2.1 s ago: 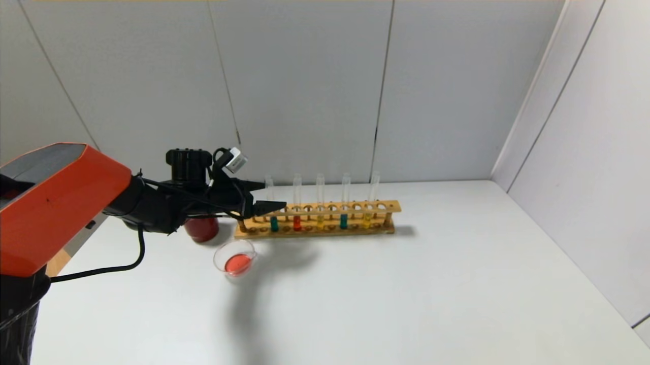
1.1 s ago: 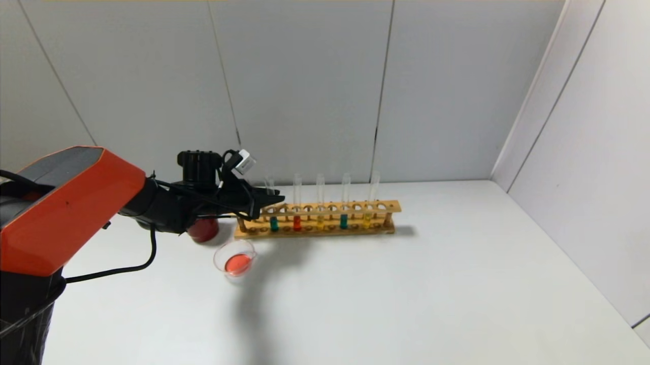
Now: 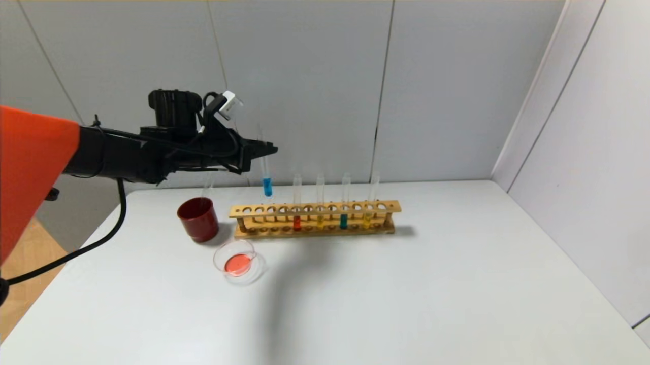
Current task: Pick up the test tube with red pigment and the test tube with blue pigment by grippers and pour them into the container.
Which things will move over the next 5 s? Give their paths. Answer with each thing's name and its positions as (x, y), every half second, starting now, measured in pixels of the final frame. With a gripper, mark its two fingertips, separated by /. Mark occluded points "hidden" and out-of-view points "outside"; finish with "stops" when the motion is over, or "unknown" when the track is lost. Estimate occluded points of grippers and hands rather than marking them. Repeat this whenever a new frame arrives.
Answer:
test tube with blue pigment: (264, 160) (215, 155) (180, 199) (160, 237) (164, 242) (174, 244) (179, 243) (183, 241) (189, 240) stops
robot's left gripper: (272, 141)/(275, 143) (224, 135)/(228, 139) (187, 185)/(191, 191) (175, 223)/(178, 230) (182, 228)/(184, 235) (196, 231)/(198, 239) (196, 232)/(196, 240) (193, 229)/(193, 236) (196, 231)/(195, 238) (195, 235)/(194, 243) (195, 237)/(194, 245)

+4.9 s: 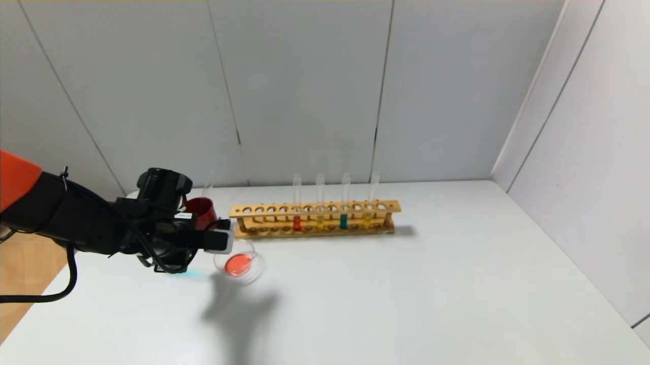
test tube with blue pigment: (190, 242) (191, 243) (193, 243) (195, 242) (195, 240) (196, 238) (196, 237) (197, 234) (197, 232) (196, 229) (196, 226)
robot's left gripper: (195, 237)/(194, 245) (195, 238)/(193, 246) (195, 237)/(193, 245) (202, 237)/(200, 245) (205, 236)/(202, 244) (209, 234)/(207, 241) (210, 232)/(207, 239) (213, 230)/(210, 237) (212, 229)/(209, 235) (209, 226)/(206, 233) (209, 223)/(205, 230)

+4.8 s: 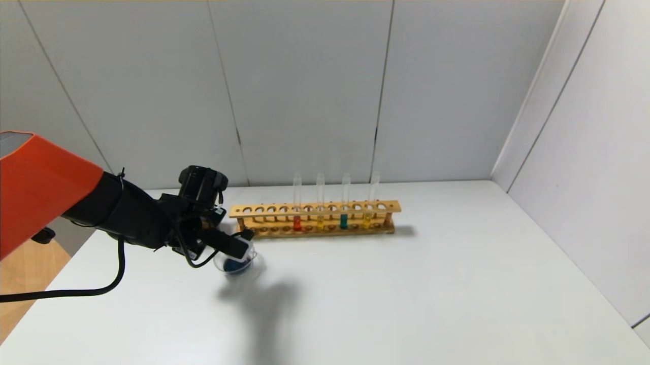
test tube with blue pigment: (196, 227) (195, 224) (195, 222) (198, 224) (197, 224) (198, 221) (200, 217) (199, 205) (197, 198) (187, 190) (191, 195)
robot's left gripper: (211, 223)/(207, 230) (209, 222)/(204, 229) (208, 220)/(203, 226) (211, 225)/(205, 230) (207, 224)/(201, 230) (209, 224)/(203, 230) (208, 216)/(201, 221) (207, 208)/(200, 213) (211, 199)/(205, 205) (213, 184)/(209, 192) (218, 193)/(221, 201)

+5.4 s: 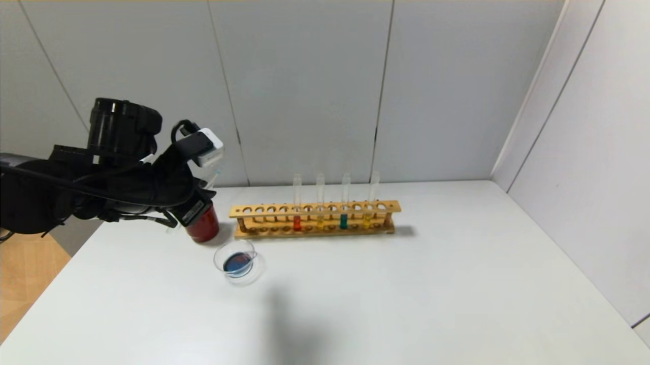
test tube with blue pigment: (194, 199) (200, 169) (193, 163) (188, 166) (185, 172) (185, 180) (192, 192) (201, 204) stops
robot's left gripper: (207, 182)/(213, 188) (206, 141)/(213, 144) (196, 147)/(203, 149) (191, 149)/(198, 151) (186, 157)/(192, 158) (186, 164)/(193, 165) (186, 171)/(194, 171) (174, 170)/(205, 173) (152, 137)/(194, 141) (52, 86)/(116, 90) outside

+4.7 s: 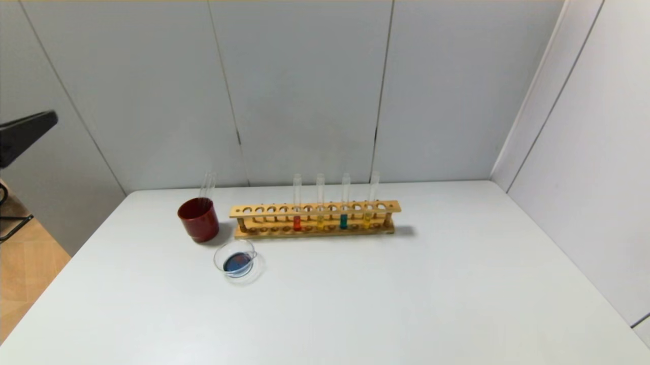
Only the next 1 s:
robot's left gripper: outside/(45, 106) outside outside

